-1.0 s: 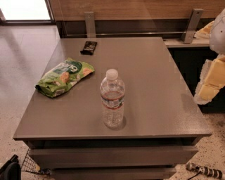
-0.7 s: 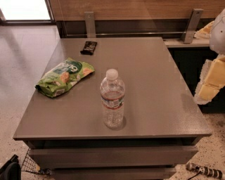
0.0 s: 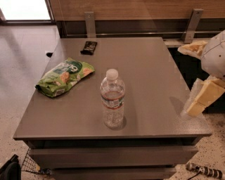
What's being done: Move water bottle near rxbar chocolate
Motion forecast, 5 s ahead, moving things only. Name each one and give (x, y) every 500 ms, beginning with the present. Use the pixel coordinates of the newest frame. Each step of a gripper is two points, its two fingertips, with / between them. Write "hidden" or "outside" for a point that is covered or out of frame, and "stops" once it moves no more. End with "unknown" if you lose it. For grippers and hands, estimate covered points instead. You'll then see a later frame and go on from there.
clear plastic water bottle: (113, 99) (113, 99) (113, 99) (113, 99) (113, 99) (113, 99) (112, 99) (111, 98) (111, 98) (122, 70) (127, 43)
robot gripper: (179, 50)/(184, 115) (159, 54)/(163, 118) (145, 59)/(148, 121) (133, 66)/(136, 124) (124, 72)/(124, 120) (116, 79)/(112, 113) (112, 84)/(107, 106) (111, 84)/(106, 105) (111, 84)/(106, 105) (123, 57)/(117, 75) (128, 32)/(122, 46)

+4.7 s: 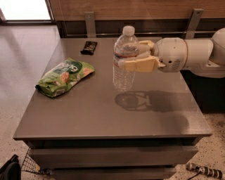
clear plastic water bottle: (126, 59) (128, 35) (127, 22) (125, 15) (123, 14) (119, 16) (111, 22) (106, 24) (102, 28) (104, 31) (104, 32)
robot gripper: (127, 47)/(120, 63) (129, 24)/(123, 37) (128, 13)/(122, 23) (126, 8)/(119, 16) (123, 7)/(116, 14) (119, 9)/(112, 16) (112, 15)/(105, 21) (107, 18)/(100, 24) (102, 21)/(95, 28) (103, 24)/(97, 30) (104, 25)/(98, 31)

